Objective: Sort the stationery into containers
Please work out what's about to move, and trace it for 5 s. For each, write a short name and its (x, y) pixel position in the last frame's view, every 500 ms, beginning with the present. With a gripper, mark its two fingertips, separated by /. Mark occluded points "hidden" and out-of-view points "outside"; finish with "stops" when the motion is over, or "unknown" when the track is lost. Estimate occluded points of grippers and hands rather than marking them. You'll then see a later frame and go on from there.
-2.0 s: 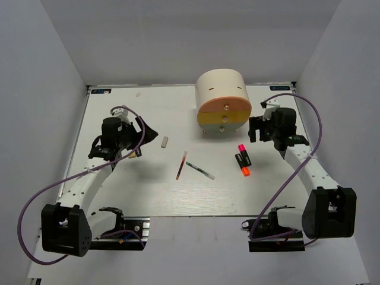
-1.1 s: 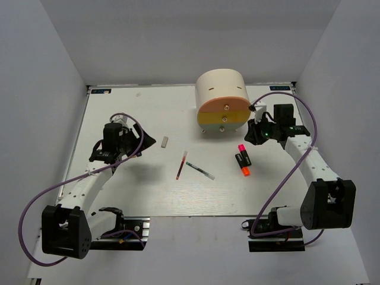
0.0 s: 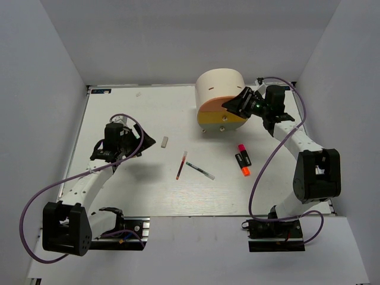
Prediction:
white eraser: (164, 142) (164, 142) (164, 142) (164, 142) (165, 142) (170, 135) (180, 112) (201, 90) (217, 90) (223, 94) hidden
robot's left gripper: (141, 148)/(154, 141) (143, 149)/(156, 141) (147, 146)/(160, 139) (155, 137)/(167, 131) (159, 142)/(171, 140) (167, 140)/(170, 140) (180, 101)/(183, 102) (202, 87)/(204, 88) (218, 90)/(220, 91) (222, 95)/(225, 97) (221, 92)/(228, 98)
robot's right gripper: (223, 105)/(227, 109) (225, 104)/(226, 106) (226, 112)/(228, 114) (225, 114)/(229, 118) (225, 122)/(230, 126) (227, 124)/(232, 128) (229, 127)/(233, 129) (231, 131)/(232, 131) stops

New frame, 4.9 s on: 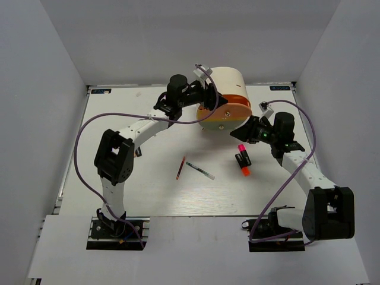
small tan eraser: (132, 155) (132, 155) hidden hidden hidden (132, 155) (132, 154) hidden (155, 109) (194, 83) (213, 88)
robot's left gripper: (221, 94)/(227, 100) (207, 79)/(214, 83) (145, 140)/(154, 131) (134, 152)/(139, 139) (132, 154)/(134, 142) (131, 160)/(133, 149) (132, 161)/(134, 152) (132, 157)/(132, 155) (158, 112)/(160, 111) (197, 82)/(198, 83) (215, 92)/(216, 93)
robot's right gripper: (231, 133)/(234, 133) (233, 133)/(233, 133) (231, 144)/(242, 133) (232, 147)/(242, 135) (234, 152)/(242, 142) (234, 151)/(242, 142) (234, 151)/(242, 142) (234, 151)/(242, 142) (233, 151)/(241, 142) (235, 147)/(239, 143) (235, 147)/(240, 142)

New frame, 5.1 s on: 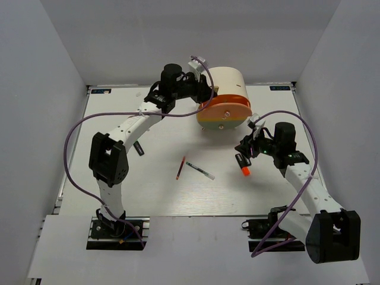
orange drawer: (225, 109) (225, 109) (225, 109) (225, 109) (225, 107) (224, 103) stops
robot's left gripper: (216, 93)/(217, 94) (221, 100)/(223, 101) (220, 88)/(226, 94) (193, 91)/(205, 94) (151, 138)/(167, 129) (148, 152)/(162, 140) (143, 153)/(158, 142) (146, 147)/(157, 143) stops
robot's right gripper: (235, 147)/(240, 142) (235, 146)/(240, 140) (234, 147)/(241, 140) (234, 129)/(236, 126) (231, 115)/(233, 112) (231, 108)/(233, 105) (227, 114)/(235, 104) (228, 129)/(233, 126) (225, 121)/(232, 126) (224, 114)/(229, 119) (223, 113)/(226, 117)

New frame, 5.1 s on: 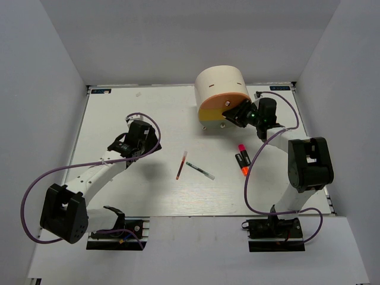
green-capped highlighter: hidden hidden hidden (137, 146) (139, 144) (152, 129) (166, 114) (196, 102) (216, 104) (218, 108) (219, 113)
robot's left gripper: (148, 149)/(159, 144) (144, 153)/(158, 147) (135, 153)/(150, 145) (131, 148)/(145, 141) (130, 145)/(141, 140) (135, 142)/(139, 140) (163, 109)/(167, 108) (201, 92)/(204, 95) (221, 99)/(224, 103) (221, 100)/(224, 104) (220, 98)/(227, 107)
robot's right gripper: (223, 113)/(226, 116) (224, 118)/(226, 120) (225, 126)/(227, 129) (223, 128)/(228, 134) (226, 136)/(231, 139) (229, 137)/(234, 139) (238, 139)/(239, 138) (240, 141)/(240, 141) (243, 141)/(243, 141) (243, 141)/(244, 140) (244, 143)/(248, 140)

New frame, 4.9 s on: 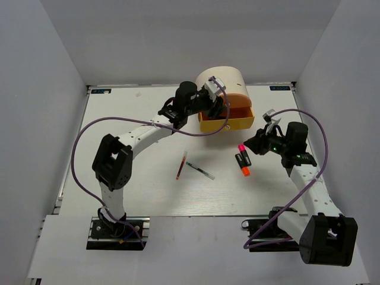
pink-capped highlighter: (245, 155) (245, 155) (245, 155) (245, 155) (246, 154) (240, 154) (235, 129) (232, 111) (229, 112) (220, 116) (220, 116)
robot's left gripper: (220, 98)/(226, 107) (201, 95)/(216, 105) (171, 137)/(188, 137) (168, 142)/(184, 140) (168, 143)/(184, 141) (172, 145)/(188, 143) (175, 147)/(190, 146) (174, 149)/(189, 148) (174, 149)/(190, 147) (177, 150)/(192, 149) (185, 151)/(190, 151)
robot's right gripper: (244, 142)/(247, 140) (246, 152)/(250, 150) (243, 155)/(250, 152) (242, 154)/(250, 151) (243, 154)/(248, 152) (238, 154)/(241, 150) (231, 132)/(233, 127) (228, 112)/(230, 106) (226, 115)/(228, 106) (230, 109)/(231, 107) (234, 152)/(240, 142)

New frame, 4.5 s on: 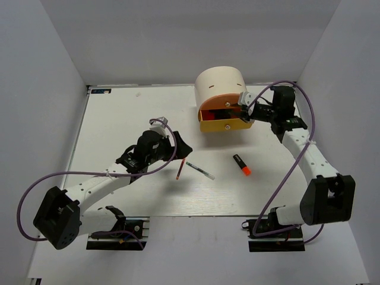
orange-capped highlighter: (242, 165) (242, 165) (242, 165) (242, 165) (241, 167) (232, 138) (229, 119) (227, 110) (227, 113) stops
robot's left gripper: (176, 150)/(191, 149) (185, 151)/(190, 151) (180, 153)/(192, 153) (177, 153)/(190, 153) stops
robot's right gripper: (229, 111)/(230, 106) (234, 147)/(239, 138) (237, 167)/(247, 159) (237, 164)/(243, 160) (238, 166)/(242, 163) (227, 136)/(230, 131) (223, 111)/(225, 106) (223, 111)/(226, 105) (226, 108)/(228, 103) (224, 125)/(224, 125) (225, 123)/(225, 123)

